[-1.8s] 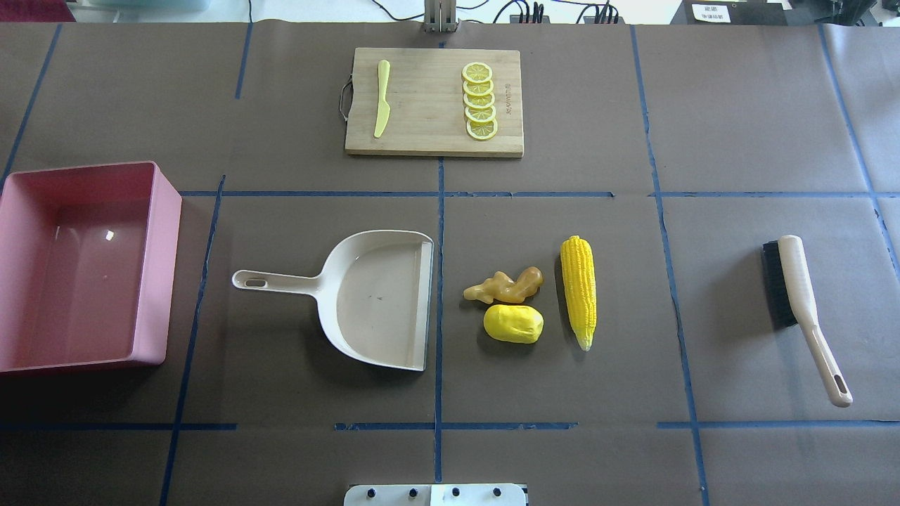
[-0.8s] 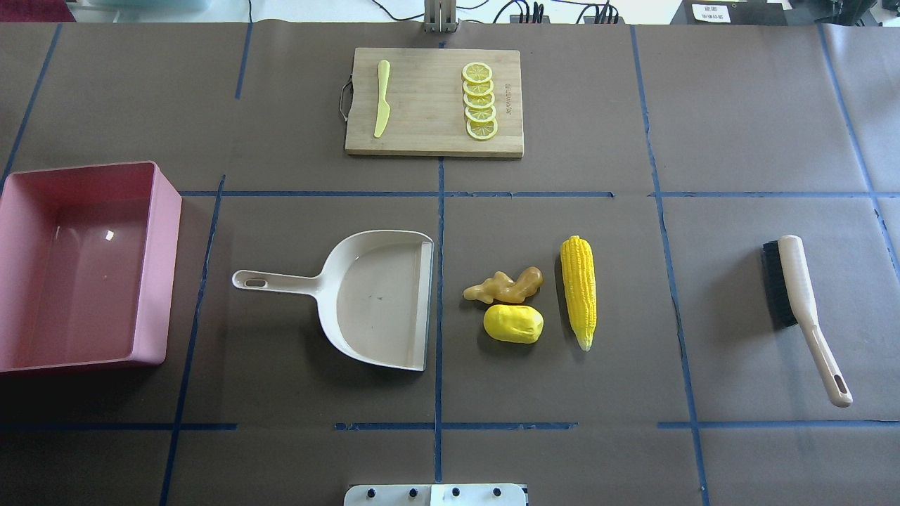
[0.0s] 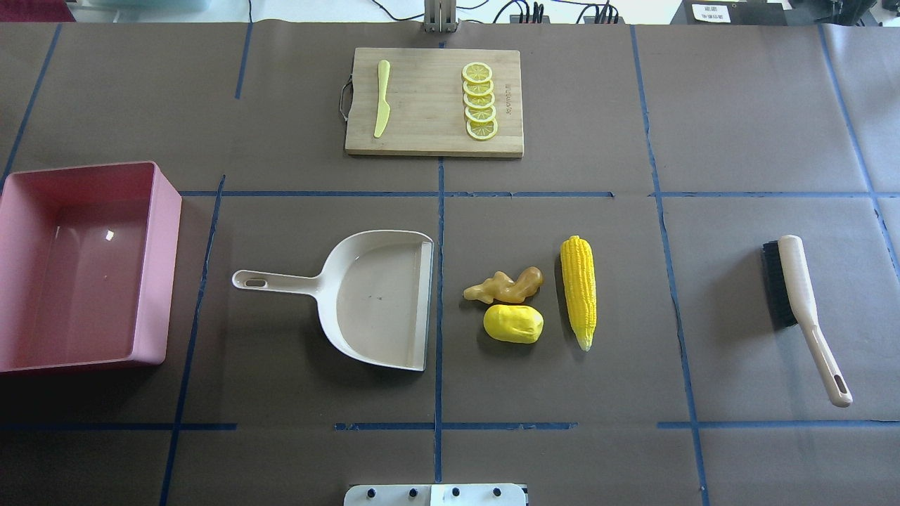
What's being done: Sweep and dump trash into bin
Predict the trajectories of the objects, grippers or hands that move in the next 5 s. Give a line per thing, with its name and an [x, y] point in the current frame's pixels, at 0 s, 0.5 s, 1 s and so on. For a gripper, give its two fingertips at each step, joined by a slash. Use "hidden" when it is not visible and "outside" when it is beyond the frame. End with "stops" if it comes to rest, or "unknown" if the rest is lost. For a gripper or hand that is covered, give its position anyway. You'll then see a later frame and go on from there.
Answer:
beige hand brush with black bristles: [802, 306] [802, 306] [802, 306] [802, 306] [802, 306] [802, 306] [802, 306] [802, 306] [806, 301] [810, 296] [809, 285]
robot's left gripper: outside outside [32, 122]/[71, 149] [105, 132]/[137, 167] [149, 141]/[178, 178] [167, 153]/[194, 191] [168, 154]/[195, 191] [168, 155]/[195, 193] [175, 162]/[202, 200] [183, 163]/[208, 202] [223, 185]/[235, 234]
robot's right gripper: outside outside outside [892, 190]/outside [846, 216]/outside [808, 287]/[863, 296] [789, 327]/[843, 332] [780, 348]/[833, 351] [793, 355]/[819, 356] [800, 352]/[815, 353] [804, 335]/[819, 336]

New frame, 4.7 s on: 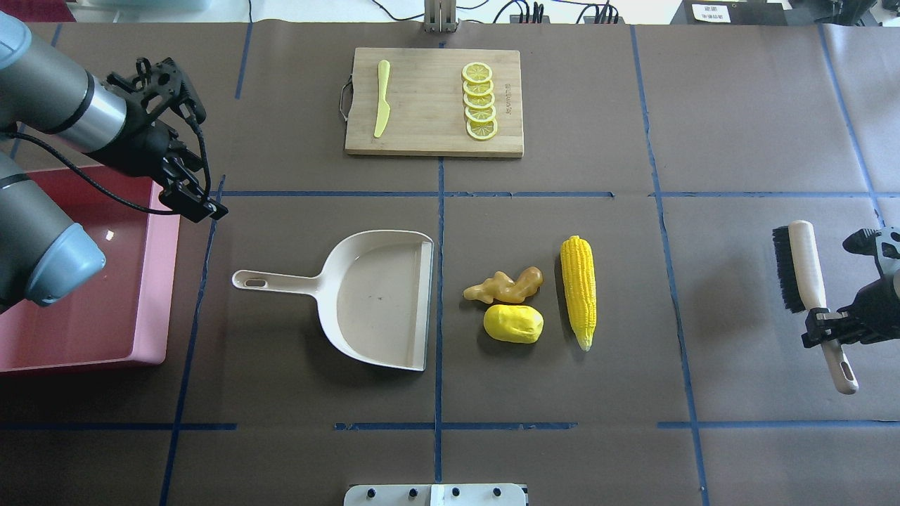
beige dustpan: [363, 297] [363, 297] [363, 297] [363, 297] [363, 297] [362, 296] [361, 294] [369, 289] stops
beige hand brush with black bristles: [811, 294] [806, 277] [792, 260] [785, 255] [779, 259] [762, 264] [742, 260] [721, 264] [695, 280] [672, 292] [645, 306]
robot's left gripper: [200, 169]/[221, 213] [237, 201]/[242, 253] [280, 261]/[277, 313] [293, 271]/[290, 324] [286, 272]/[284, 323] [287, 281]/[284, 330] [277, 293]/[276, 311] [285, 290]/[284, 308] [284, 289]/[284, 307] [285, 279]/[286, 297] [287, 287]/[288, 305]
robot's right gripper: [802, 343]/[817, 345] [798, 327]/[812, 329] [778, 307]/[793, 309] [774, 304]/[789, 307] [769, 310]/[784, 312] [756, 316]/[771, 318] [734, 309]/[749, 311] [716, 315]/[731, 316] [689, 330]/[705, 330] [675, 345]/[691, 344] [647, 361]/[663, 360]

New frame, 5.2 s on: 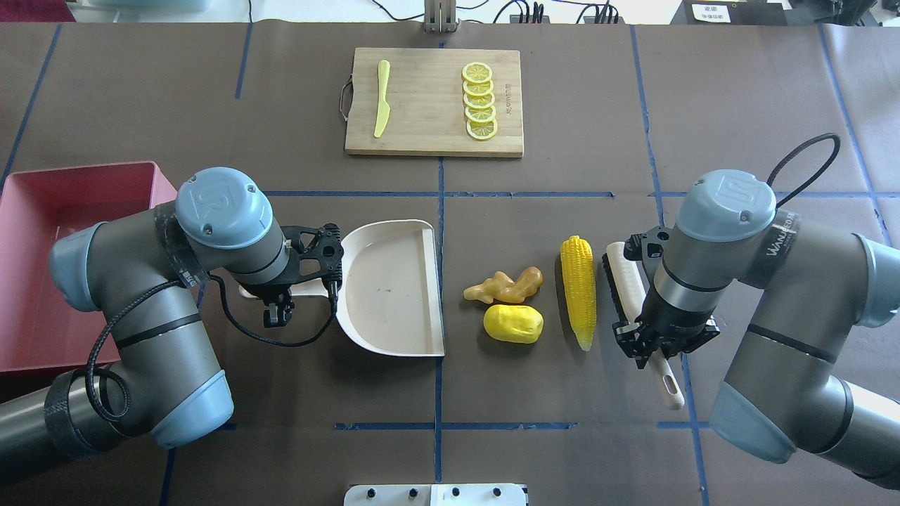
beige dustpan: [375, 288] [378, 293] [380, 296] [382, 300] [388, 305] [390, 305] [393, 304] [397, 304] [400, 303] [410, 296] [403, 271]
beige hand brush with black bristles: [637, 311] [617, 307] [577, 309] [540, 313] [505, 320] [465, 318] [446, 314] [429, 310] [440, 281] [467, 254] [521, 234]
yellow corn cob: [579, 291] [578, 291] [546, 294] [509, 299] [478, 304] [441, 305] [425, 305] [411, 305] [423, 302] [435, 294] [429, 269]
brown ginger root: [505, 287] [505, 287] [486, 291] [456, 299] [430, 306] [382, 318] [378, 311] [374, 305] [378, 304] [390, 296] [382, 277]
yellow potato: [513, 323] [513, 323] [498, 327] [474, 333] [449, 342] [421, 344] [413, 342] [405, 339] [411, 338] [424, 331] [420, 307]
robot's left gripper: [287, 288]/[287, 305] [288, 292]/[288, 309] [288, 294]/[288, 311] [292, 298]/[291, 315] [295, 302]/[295, 319] [296, 302]/[296, 320] [301, 301]/[301, 319] [303, 301]/[303, 319] [309, 301]/[309, 319] [325, 297]/[325, 314] [329, 302]/[330, 320]
robot's right gripper: [638, 363]/[654, 361] [620, 355]/[636, 354] [577, 355]/[593, 354] [536, 360]/[552, 358] [504, 367]/[521, 365] [463, 365]/[479, 363] [442, 361]/[458, 360] [424, 355]/[441, 355] [430, 333]/[446, 333] [457, 305]/[474, 306] [514, 276]/[531, 277]

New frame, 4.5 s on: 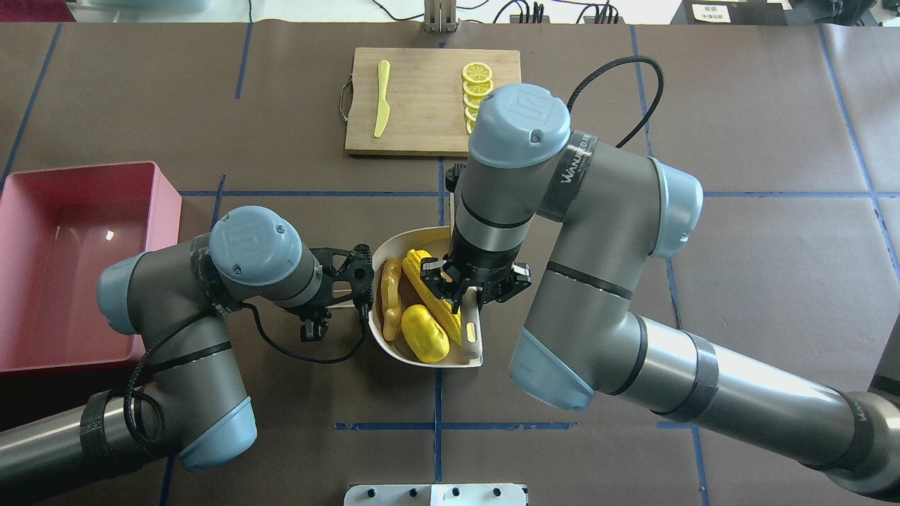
beige dustpan: [411, 298] [404, 273] [397, 249] [351, 208] [264, 152] [164, 118] [60, 130] [11, 156] [4, 186] hidden hidden
beige hand brush with black bristles: [463, 256] [516, 236] [569, 215] [615, 204] [653, 201] [680, 202] [684, 204] [697, 212] [770, 252] [809, 274] [816, 281]
yellow corn cob: [436, 297] [430, 271] [424, 246] [377, 203] [290, 141] [191, 107] [76, 121] [8, 157] hidden hidden [3, 238]
brown ginger root: [391, 298] [383, 279] [374, 260] [327, 225] [239, 173] [141, 145] [32, 153] hidden hidden hidden hidden
yellow potato: [425, 333] [420, 309] [416, 285] [373, 244] [292, 185] [198, 155] [80, 170] [1, 197] hidden hidden hidden
robot's left gripper: [324, 297]/[324, 315] [329, 302]/[330, 320] [320, 289]/[322, 307] [274, 235]/[278, 251] [182, 192]/[188, 209] [67, 191]/[76, 208] outside outside outside outside outside
robot's right gripper: [454, 308]/[472, 309] [506, 278]/[523, 280] [574, 264]/[592, 266] [589, 257]/[607, 259] [629, 252]/[648, 255] [667, 261]/[686, 262] [669, 261]/[688, 263] [687, 271]/[705, 272] [770, 309]/[789, 309] [807, 333]/[826, 333] [812, 337]/[830, 337]

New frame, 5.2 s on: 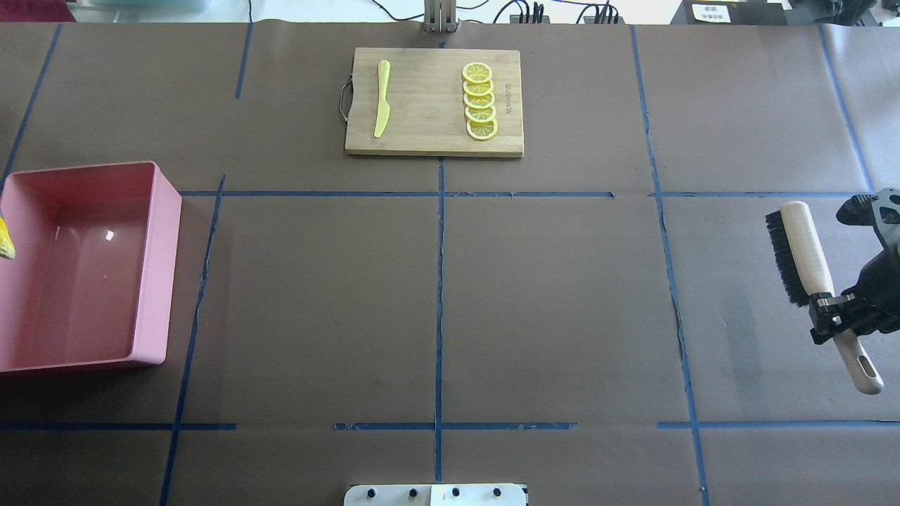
beige dustpan: hidden hidden hidden hidden hidden [2, 193] [2, 189] [41, 175] [105, 155] [226, 225] [307, 271]
beige hand brush with black bristles: [817, 282] [817, 293] [816, 301] [814, 300] [812, 300] [807, 301] [794, 305] stops
yellow corn cob: [3, 238] [85, 243] [141, 247] [141, 247] [141, 246] [141, 246] [141, 246] [141, 246] [141, 246] [141, 246] hidden
robot's left gripper: outside outside outside outside outside outside outside outside outside [116, 238]/[116, 258] [218, 267]/[215, 286]
robot's right gripper: [813, 339]/[832, 339] [815, 351]/[833, 352] [814, 355]/[832, 356] [811, 353]/[827, 353] [810, 351]/[826, 352] [809, 348]/[824, 349] [795, 343]/[835, 344] [806, 300]/[863, 305] [830, 235]/[887, 245] [843, 215]/outside [848, 208]/outside

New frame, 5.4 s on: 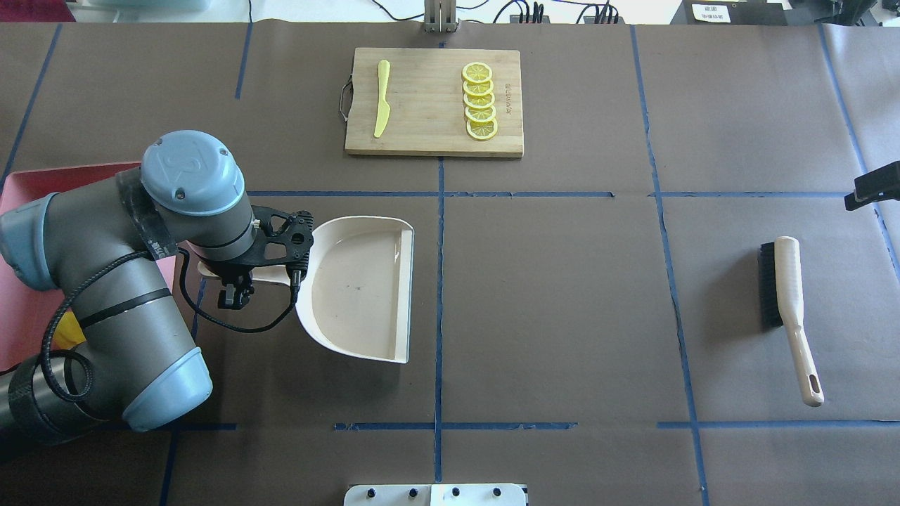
robot's left gripper: [249, 272]/[246, 290] [266, 275]/[264, 292] [281, 255]/[276, 304] [266, 231]/[268, 286] [221, 203]/[256, 248] [57, 152]/[115, 173] outside outside outside stops
robot's right gripper: [847, 205]/outside [846, 205]/outside [846, 205]/outside [844, 202]/outside [838, 191]/[895, 195] [831, 181]/[888, 185] [843, 179]/[899, 179] outside outside outside outside

